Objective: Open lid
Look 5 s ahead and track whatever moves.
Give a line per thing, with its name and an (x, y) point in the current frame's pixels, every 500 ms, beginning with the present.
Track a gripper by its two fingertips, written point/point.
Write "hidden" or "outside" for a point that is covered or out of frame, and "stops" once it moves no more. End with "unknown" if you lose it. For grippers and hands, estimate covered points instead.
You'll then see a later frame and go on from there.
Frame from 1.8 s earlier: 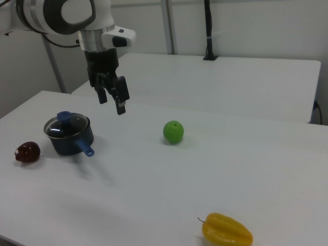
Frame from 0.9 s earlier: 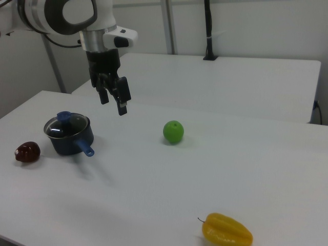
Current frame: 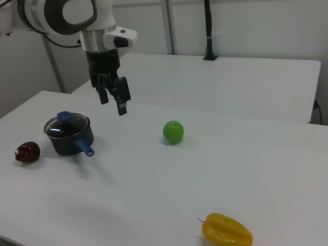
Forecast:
gripper: (123, 114)/(107, 104) (123, 114)/(106, 104) (123, 114)/(107, 104) (127, 112)/(110, 102) (126, 105)/(110, 94) (115, 90)/(100, 79) (90, 89)/(73, 81) (75, 92)/(57, 85) (72, 106)/(54, 102) (74, 114)/(55, 112) (75, 118)/(55, 117)

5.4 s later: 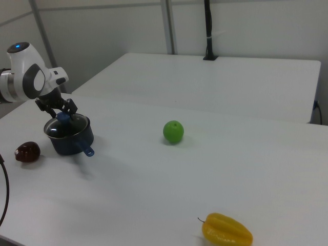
glass lid with blue knob: (67, 125) (67, 125) (69, 125) (81, 123) (93, 121) (109, 130) (125, 145) (131, 153) (136, 162) (139, 165) (139, 165)
gripper: (74, 119)/(56, 117) (73, 118)/(59, 117) (72, 118)/(59, 116) (70, 109)/(57, 107) (90, 104)/(77, 100) (113, 123)/(101, 118) (132, 142)/(120, 135) (141, 160)/(130, 153) (142, 160)/(131, 153) (146, 156)/(130, 146) (132, 143)/(115, 133)

